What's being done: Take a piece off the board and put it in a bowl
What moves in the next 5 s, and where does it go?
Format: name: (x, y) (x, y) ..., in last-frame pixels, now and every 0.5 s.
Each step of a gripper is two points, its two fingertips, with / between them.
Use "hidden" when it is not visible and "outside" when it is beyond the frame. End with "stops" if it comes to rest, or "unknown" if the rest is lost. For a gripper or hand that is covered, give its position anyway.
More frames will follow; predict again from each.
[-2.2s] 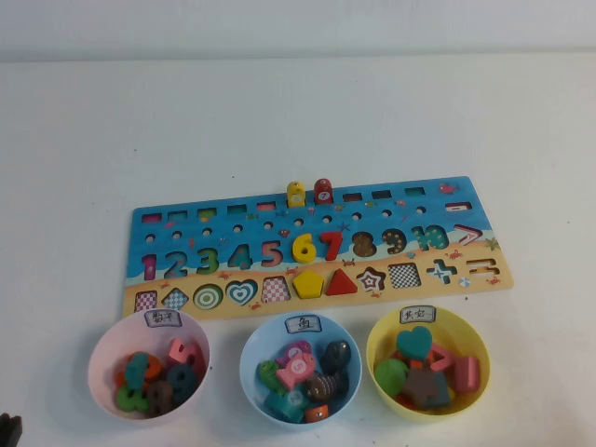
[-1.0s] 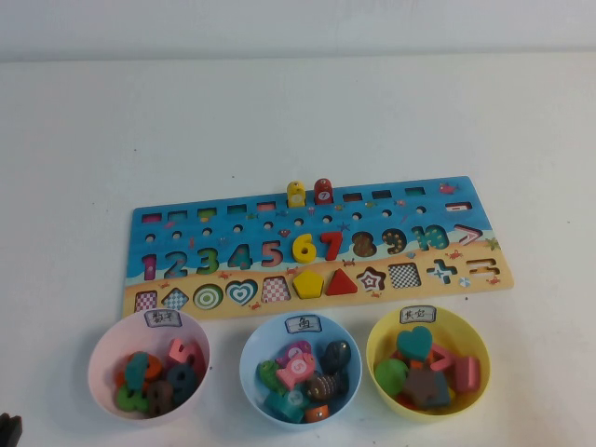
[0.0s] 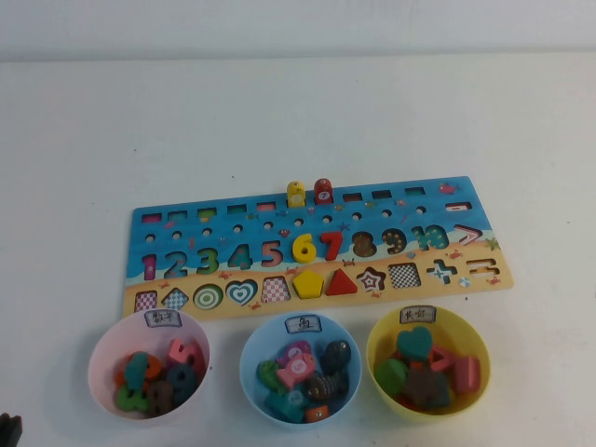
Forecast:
red fish piece marked 7: (323, 191) (323, 191) (323, 191) (323, 191) (323, 191) (323, 191) (324, 191) (333, 198) (344, 208) (342, 255) (322, 359)
robot's right gripper: outside (423, 255)/(424, 255) (339, 215)/(369, 213) (316, 203)/(344, 199) (318, 207)/(346, 202) (315, 217)/(343, 212) (316, 215)/(339, 211) (322, 217)/(338, 214) (344, 176)/(363, 171) (340, 310)/(361, 300) (316, 406)/(337, 391)

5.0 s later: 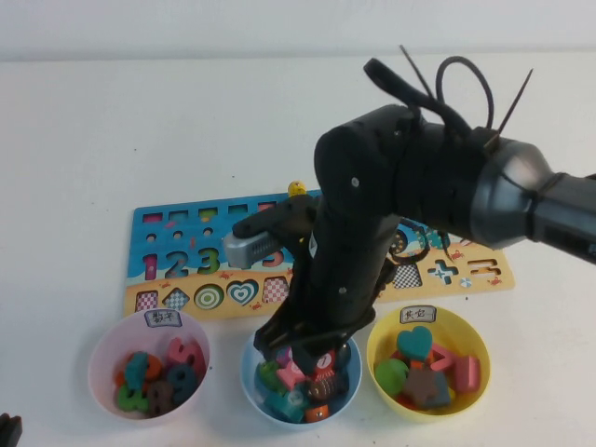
red fish piece marked 7: (322, 359) (326, 370) (330, 381) (332, 390) stops
robot's right gripper: (316, 406)/(337, 391) (299, 441)/(340, 416) (361, 406)/(370, 400) outside outside outside outside outside outside stops

